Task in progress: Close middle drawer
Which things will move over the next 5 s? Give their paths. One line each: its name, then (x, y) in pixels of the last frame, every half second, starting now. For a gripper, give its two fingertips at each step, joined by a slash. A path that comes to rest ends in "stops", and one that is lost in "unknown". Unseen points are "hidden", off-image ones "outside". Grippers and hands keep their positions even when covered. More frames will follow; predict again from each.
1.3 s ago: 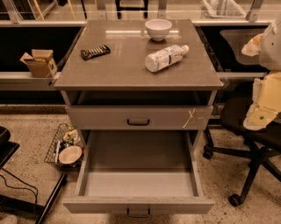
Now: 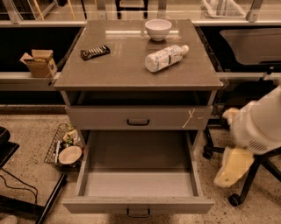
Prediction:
gray drawer with black handle: (138, 172) (138, 172) (138, 172) (138, 172) (138, 172) (138, 172) (138, 172) (138, 172) (139, 169) (139, 165) (139, 157)
robot gripper with yellow fingers: (224, 115)/(217, 183) (212, 160)/(207, 208) (204, 199)/(202, 221) (200, 222)/(201, 222) (199, 222)/(200, 222) (186, 222)/(188, 222) (172, 222)/(176, 222) (161, 219)/(163, 222) (158, 211)/(158, 216) (159, 201)/(158, 204) (164, 183)/(162, 186)

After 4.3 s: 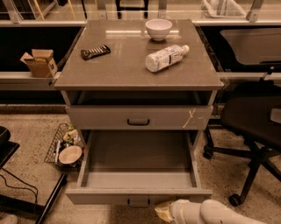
gray drawer with black handle: (139, 167) (139, 160) (139, 153) (139, 147) (139, 143) (139, 142) stops
robot gripper with yellow fingers: (157, 207)/(156, 210) (162, 189)/(161, 192) (168, 171)/(166, 174) (171, 158)/(170, 161) (170, 152)/(170, 156) (172, 149)/(172, 154) (173, 148)/(170, 155) (176, 147)/(167, 158) (180, 146)/(164, 161) (177, 149)/(168, 158) (175, 156)/(174, 159)

